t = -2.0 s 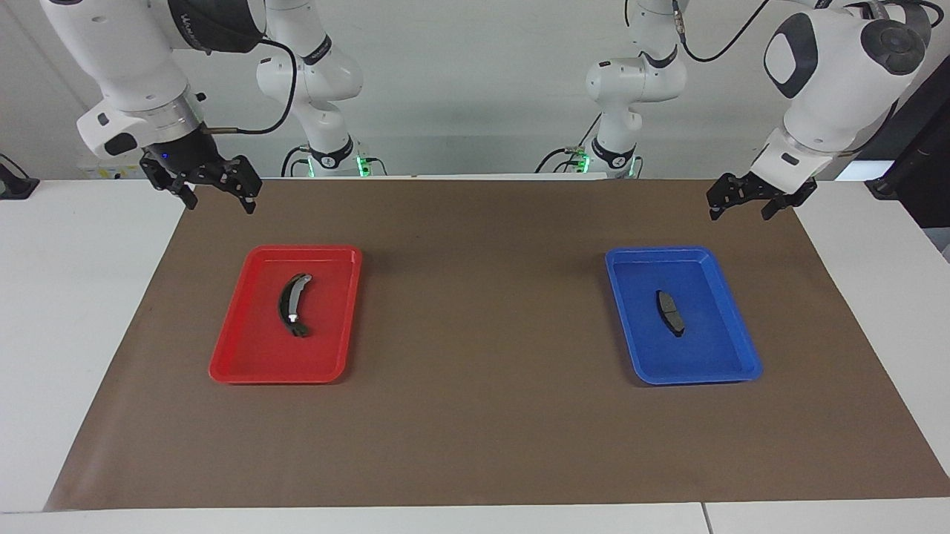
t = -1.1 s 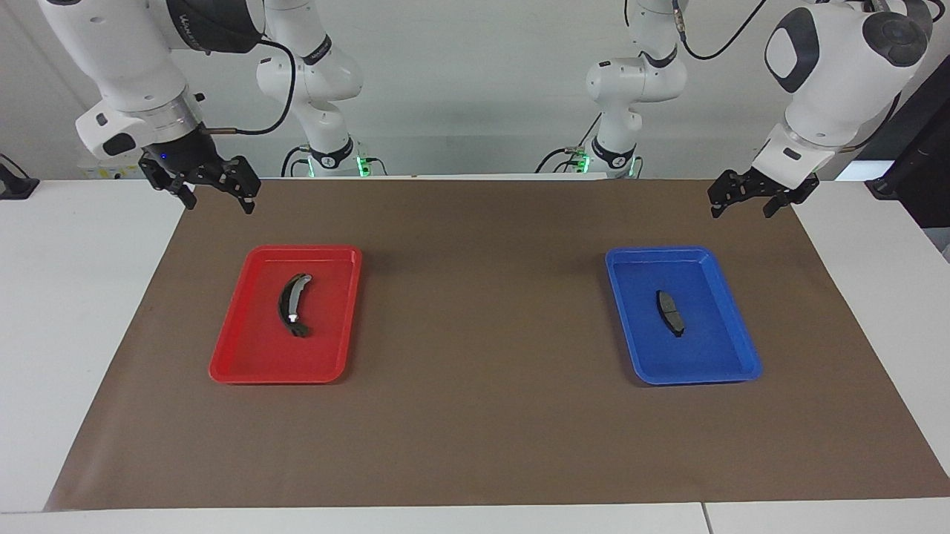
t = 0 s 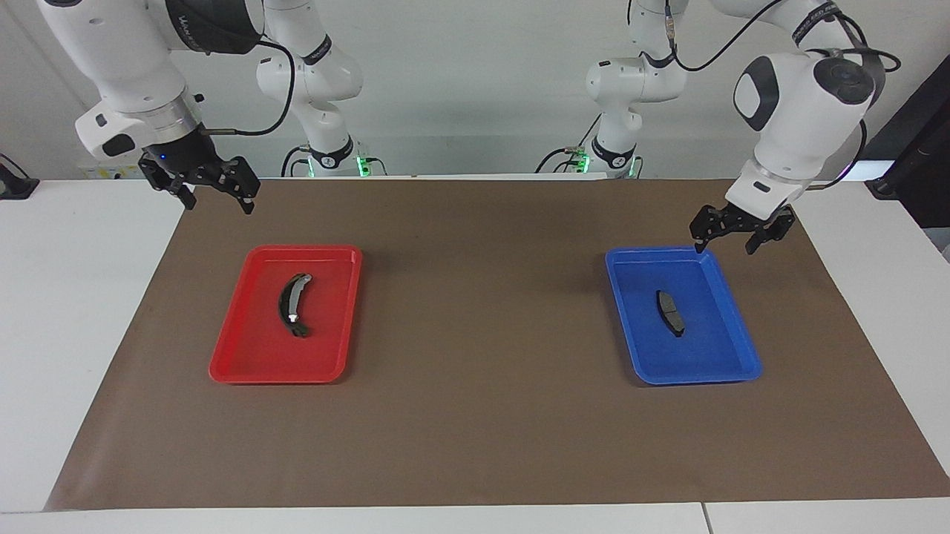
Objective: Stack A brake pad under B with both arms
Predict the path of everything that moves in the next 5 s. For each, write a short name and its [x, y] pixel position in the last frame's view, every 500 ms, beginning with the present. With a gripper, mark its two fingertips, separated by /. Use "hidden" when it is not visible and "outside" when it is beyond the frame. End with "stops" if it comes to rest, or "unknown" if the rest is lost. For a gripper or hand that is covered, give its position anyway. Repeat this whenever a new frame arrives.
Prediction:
curved dark brake shoe: [294, 304] [294, 304] [294, 304] [294, 304] [294, 304] [294, 304] [294, 304] [294, 304] [297, 301] [362, 293] [455, 293]
small flat dark brake pad: [669, 311] [669, 311] [669, 311] [669, 311] [652, 313] [525, 310] [506, 309] stops
robot's left gripper: [703, 250]/[751, 250] [672, 292]/[713, 292] [654, 299]/[690, 300] [661, 302]/[677, 303] [642, 297]/[660, 300] [517, 299]/[533, 300] [493, 296]/[513, 299] [508, 288]/[548, 292] [629, 270]/[675, 276] [705, 239]/[755, 247] [716, 204]/[768, 211]
robot's right gripper: [192, 205]/[246, 210] [194, 205]/[248, 209] [195, 204]/[248, 208] [228, 250]/[277, 249] [258, 292]/[301, 286] [260, 303]/[301, 297] [265, 309]/[304, 303] [278, 310]/[297, 307] [282, 306]/[301, 303] [350, 292]/[371, 290] [444, 295]/[463, 294]

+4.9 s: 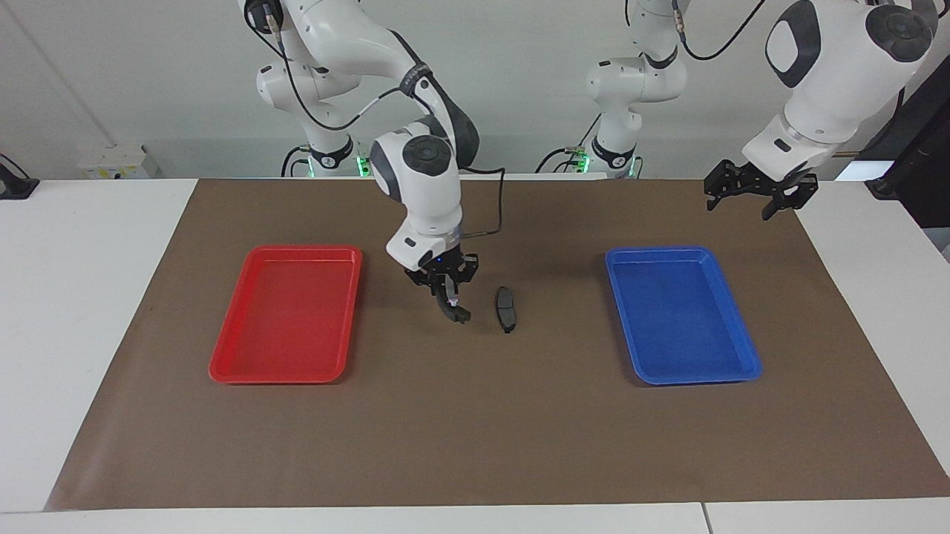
curved dark brake shoe: [450, 292] [488, 300] [497, 300] stops
robot's right gripper: [433, 293]/[452, 292] [471, 302]/[489, 300] [482, 301]/[500, 300] [484, 302]/[502, 300] [484, 302]/[501, 301] [480, 304]/[506, 301] [474, 303]/[513, 299] [466, 310]/[505, 307] [464, 312]/[504, 310] [406, 292]/[453, 296] [279, 261]/[331, 270]

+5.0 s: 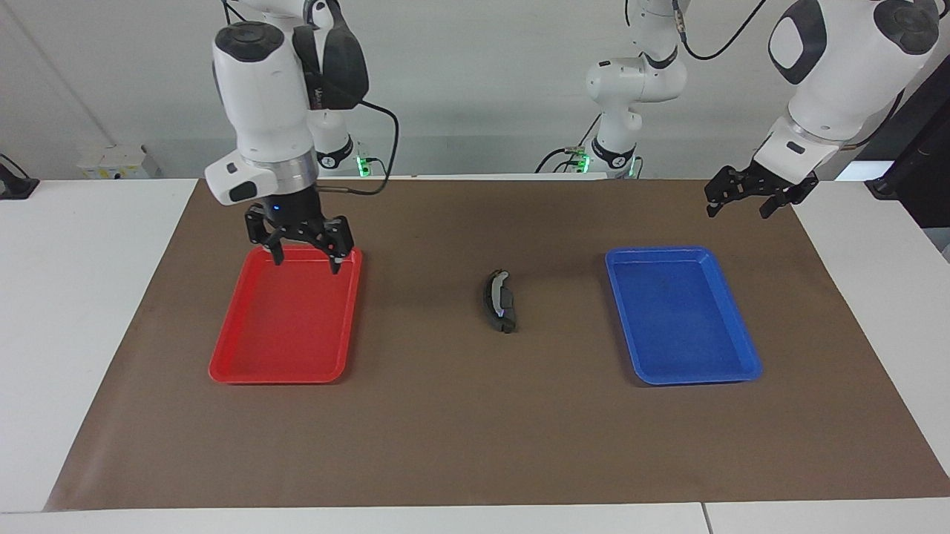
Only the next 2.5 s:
robot's right gripper: [279, 261]/[331, 270] [209, 215]/[261, 225] [202, 199]/[254, 208] [204, 197]/[254, 206] [184, 190]/[238, 198] [184, 185]/[238, 192]

